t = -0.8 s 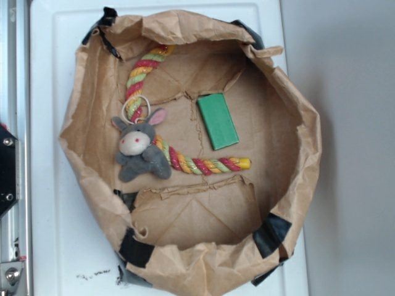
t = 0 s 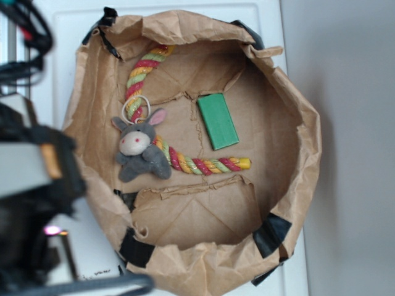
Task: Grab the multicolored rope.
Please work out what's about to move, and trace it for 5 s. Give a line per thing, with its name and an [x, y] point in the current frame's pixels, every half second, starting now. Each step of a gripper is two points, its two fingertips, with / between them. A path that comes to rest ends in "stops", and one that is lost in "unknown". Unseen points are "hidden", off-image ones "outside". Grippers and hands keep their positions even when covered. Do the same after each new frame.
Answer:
black robot gripper: outside outside [204, 147]/[227, 124] [219, 144]/[237, 123] [233, 142]/[248, 122] [208, 111]/[221, 95] [207, 104]/[220, 89] [193, 114]/[207, 98] [176, 112]/[191, 96] [183, 106]/[199, 91] [188, 104]/[204, 88]

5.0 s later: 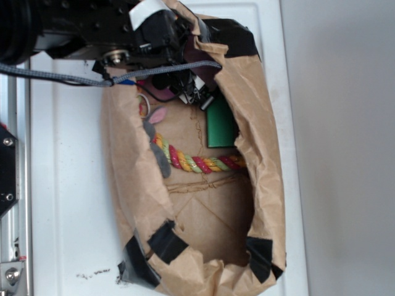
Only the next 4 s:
multicolored twisted rope: [162, 142] [162, 142] [162, 142] [162, 142] [162, 142] [161, 142] [160, 143] [155, 143] [148, 142]
gray plush donkey: [141, 147] [141, 147] [141, 147] [141, 147] [141, 147] [141, 147] [140, 151] [139, 159] [137, 170]
black robot gripper: [188, 104]/[204, 88] [179, 103]/[195, 87] [170, 99]/[187, 83] [175, 100]/[192, 85] [183, 97]/[202, 80] [188, 92]/[208, 74] [186, 92]/[206, 73] [184, 97]/[204, 79] [181, 106]/[202, 89]

